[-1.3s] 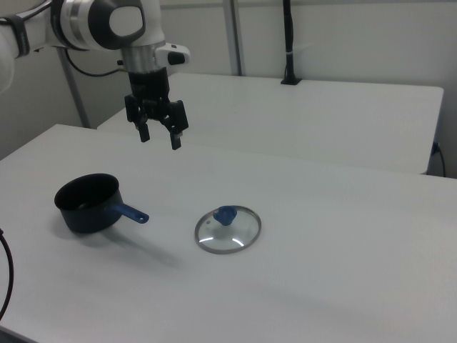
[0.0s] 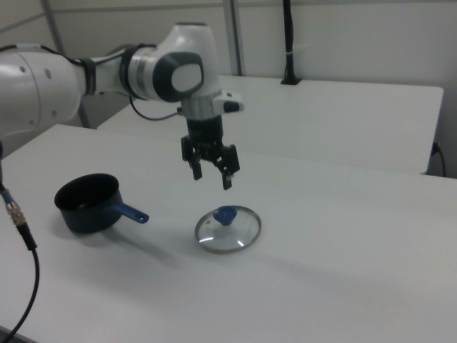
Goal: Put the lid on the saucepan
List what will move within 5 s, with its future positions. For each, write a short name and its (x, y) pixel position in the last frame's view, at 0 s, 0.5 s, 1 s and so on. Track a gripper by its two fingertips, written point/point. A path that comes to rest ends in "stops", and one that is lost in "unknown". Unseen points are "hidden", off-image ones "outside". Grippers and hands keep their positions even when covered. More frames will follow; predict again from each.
glass lid with blue knob: (228, 229) (228, 229) (228, 229) (228, 229) (228, 229) (228, 229) (228, 229) (219, 213) (206, 191) (159, 167) (129, 168)
gripper: (227, 188)/(200, 179) (235, 210)/(209, 201) (239, 217)/(213, 209) (237, 219)/(215, 212) (236, 219)/(217, 213) (236, 221)/(216, 214) (234, 221)/(218, 216) (234, 216)/(218, 211) (215, 185)/(199, 179) (163, 156)/(148, 151) (115, 152)/(101, 148)

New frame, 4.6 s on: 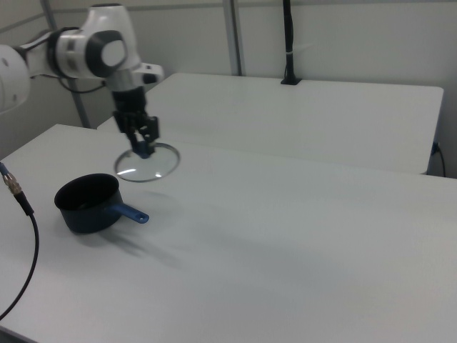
glass lid with blue knob: (147, 161) (123, 171) (99, 180) (85, 186) (87, 190) (87, 190) (87, 191) (87, 190) (88, 189) (92, 188) (96, 187)
gripper: (151, 153)/(136, 149) (109, 153)/(95, 149) (90, 168)/(76, 165) (89, 177)/(75, 176) (90, 181)/(76, 179) (90, 182)/(77, 180) (89, 182)/(76, 180) (86, 183)/(73, 180) (88, 181)/(76, 178) (94, 181)/(78, 177) (108, 171)/(89, 165)

